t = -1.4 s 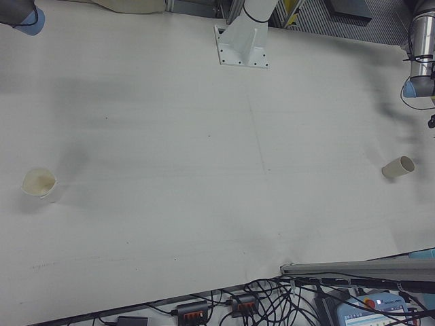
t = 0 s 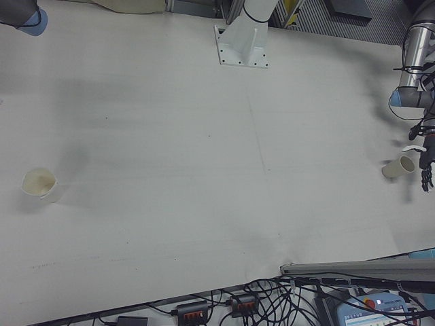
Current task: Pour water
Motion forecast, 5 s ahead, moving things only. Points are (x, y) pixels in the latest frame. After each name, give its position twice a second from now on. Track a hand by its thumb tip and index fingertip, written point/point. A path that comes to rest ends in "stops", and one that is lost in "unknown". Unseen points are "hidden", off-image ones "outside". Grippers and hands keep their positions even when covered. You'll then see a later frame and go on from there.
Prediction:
beige paper cup: (398, 167) (398, 167) (398, 167) (397, 166) (396, 166) (394, 164) (393, 163) (395, 161) (397, 160) (400, 159) (403, 159)
right robot hand: (402, 150)/(429, 191) (398, 151)/(423, 192) (393, 153)/(417, 194) (391, 155)/(408, 184) (389, 157)/(399, 175) (389, 154)/(400, 173) (388, 151)/(400, 172) (390, 150)/(403, 171) (393, 148)/(407, 170) (396, 147)/(410, 170) (399, 146)/(413, 169)

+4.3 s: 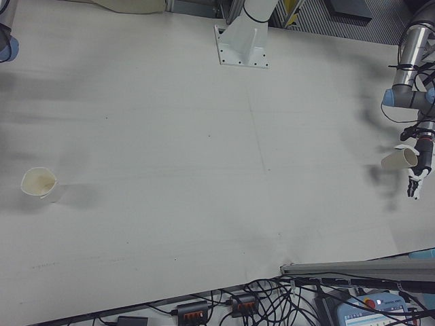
white paper cup: (41, 185) (41, 185) (41, 183) (39, 174) (37, 166) (27, 146) (26, 127) (65, 122) (103, 117) (129, 114) hidden
beige paper cup: (399, 160) (402, 159) (405, 158) (406, 157) (408, 156) (407, 158) (403, 160) (385, 161) (367, 162) (347, 160) (323, 151)
left robot hand: outside outside (40, 162)/(13, 207) (44, 157)/(23, 194) (48, 151)/(33, 181) (40, 132)/(25, 159) (39, 113)/(24, 139) (72, 105)/(66, 133) (105, 97)/(107, 128) (155, 96)/(164, 122) (240, 109)/(253, 117)
right robot hand: (395, 147)/(409, 170) (398, 147)/(412, 169) (401, 146)/(415, 168) (402, 145)/(416, 167) (403, 144)/(416, 167) (403, 146)/(416, 169) (398, 147)/(411, 171) (380, 148)/(393, 172) (362, 148)/(375, 173) (342, 145)/(354, 170) (319, 136)/(327, 162)

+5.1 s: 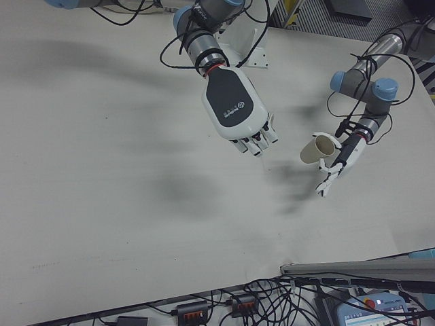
white paper cup: hidden hidden hidden hidden (157, 99) (79, 125) (16, 151) (8, 177) (10, 185) (11, 190) (10, 191)
beige paper cup: (317, 149) (304, 143) (292, 137) (313, 147) (335, 155) (358, 157) (376, 159) stops
left robot hand: (258, 112)/(273, 116) (269, 122)/(283, 129) (279, 131)/(293, 142) (218, 99)/(231, 117) (156, 81)/(165, 104) (93, 115)/(82, 136) (39, 147)/(14, 167) (23, 173)/(1, 191) (26, 180)/(2, 200) (28, 185)/(2, 206) (25, 186)/(1, 210)
right robot hand: (313, 134)/(322, 160) (300, 129)/(307, 157) (287, 123)/(292, 153) (309, 132)/(317, 160) (331, 141)/(341, 165) (353, 144)/(365, 167) (371, 146)/(384, 168) (372, 147)/(385, 169) (373, 148)/(385, 169) (378, 148)/(389, 171) (392, 149)/(402, 179)

